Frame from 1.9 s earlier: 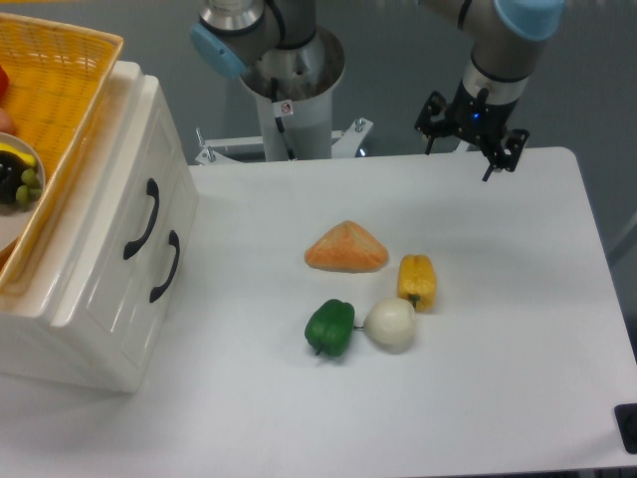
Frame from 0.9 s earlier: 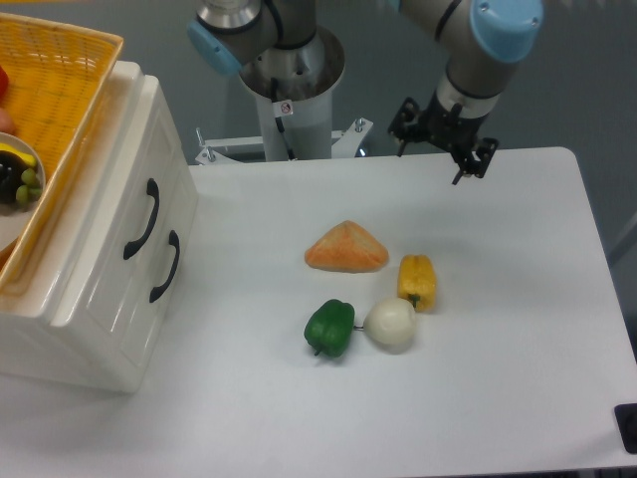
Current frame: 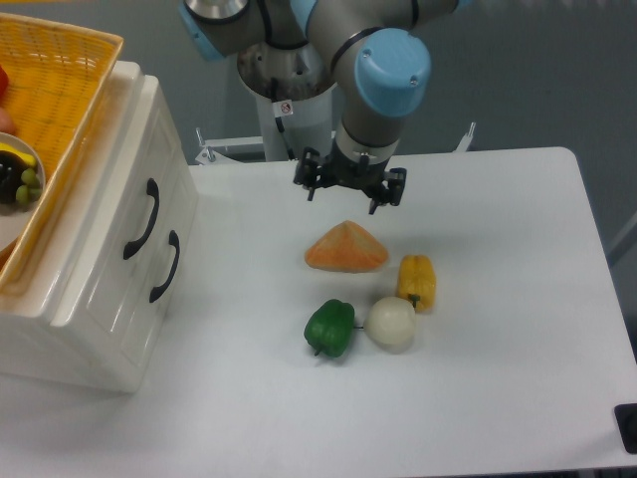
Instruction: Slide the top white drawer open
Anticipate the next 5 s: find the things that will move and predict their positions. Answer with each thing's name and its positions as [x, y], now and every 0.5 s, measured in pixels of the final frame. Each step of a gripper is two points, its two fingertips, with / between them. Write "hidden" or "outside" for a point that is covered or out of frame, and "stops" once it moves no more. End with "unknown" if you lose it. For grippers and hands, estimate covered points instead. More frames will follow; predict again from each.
gripper: [370, 209]/[315, 196] [322, 215]/[265, 206] [296, 219]/[238, 209] [266, 222]/[206, 212] [239, 227]/[178, 219] [222, 228]/[160, 219] [213, 228]/[153, 218] [209, 228]/[149, 218] stops

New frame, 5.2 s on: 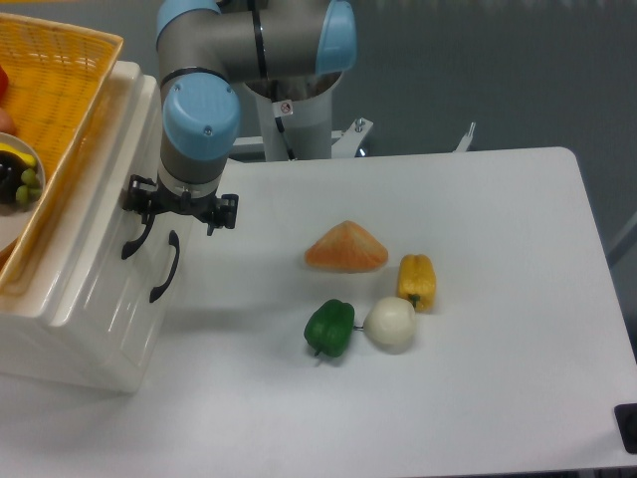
white drawer with black handle: [107, 211] [110, 213] [118, 215] [126, 216] [135, 218] [146, 219] [156, 220] [161, 220] stops
gripper: [208, 229]/[149, 219] [213, 232]/[155, 222] [225, 234]/[166, 225] [241, 236]/[183, 225] [258, 237]/[200, 226] [276, 238]/[218, 228] [300, 237]/[243, 227] [311, 236]/[254, 226] [311, 234]/[255, 224] [315, 234]/[258, 224] [319, 236]/[263, 226]

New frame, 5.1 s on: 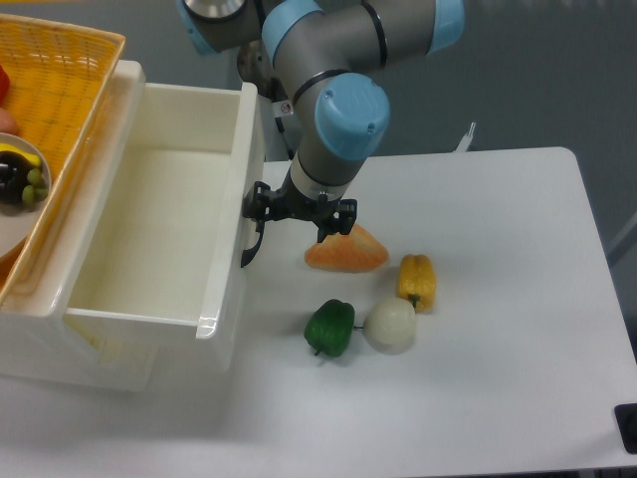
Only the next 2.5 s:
gripper: [318, 236]/[262, 227] [312, 235]/[256, 224] [312, 234]/[256, 222] [332, 237]/[274, 226] [362, 245]/[305, 234] [371, 241]/[314, 231]

